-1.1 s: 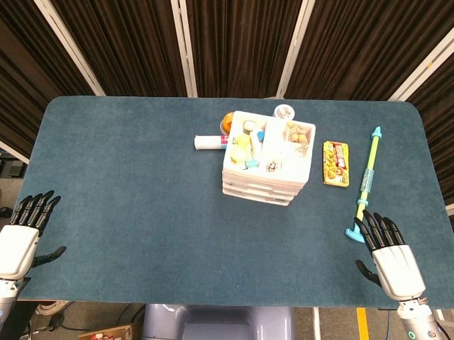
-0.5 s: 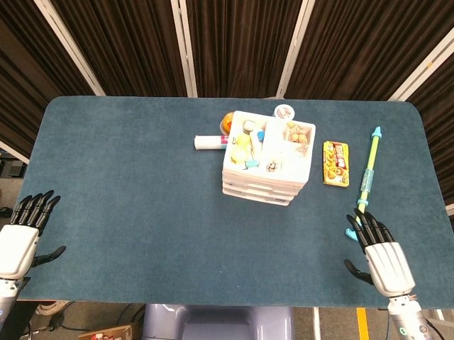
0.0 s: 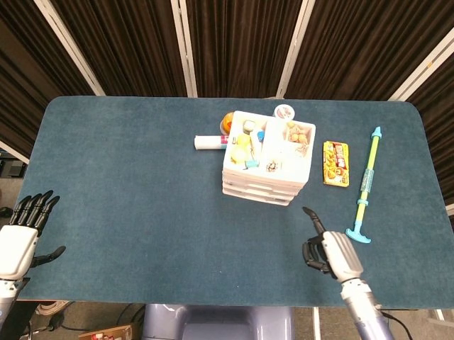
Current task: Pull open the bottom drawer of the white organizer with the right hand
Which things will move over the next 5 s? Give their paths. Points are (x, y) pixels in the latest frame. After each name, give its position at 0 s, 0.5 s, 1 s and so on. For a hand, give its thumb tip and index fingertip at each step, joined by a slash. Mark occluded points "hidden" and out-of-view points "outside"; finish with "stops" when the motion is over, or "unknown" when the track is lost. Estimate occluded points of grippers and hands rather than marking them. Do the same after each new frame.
right robot hand: (304, 244)/(303, 208) (264, 237)/(262, 205) (247, 220)/(248, 191) (253, 211)/(254, 185) (247, 211)/(252, 184) (249, 208)/(250, 184) (245, 207)/(246, 185) (241, 215)/(242, 191) (246, 223)/(245, 199) (254, 238)/(249, 213) (270, 216)/(265, 191)

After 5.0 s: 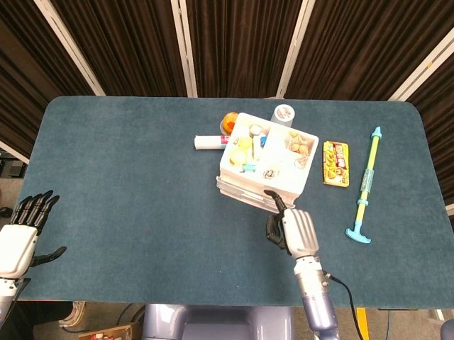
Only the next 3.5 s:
clear plastic drawer: (261, 179) (261, 179) (260, 181) (257, 192) (255, 202) stops
right robot hand: (270, 216)/(265, 191) (273, 216)/(267, 191) (273, 217)/(265, 201) (271, 225)/(262, 215) (270, 235)/(263, 220) (272, 244)/(274, 202) (308, 240)/(313, 197) (361, 249)/(368, 203)

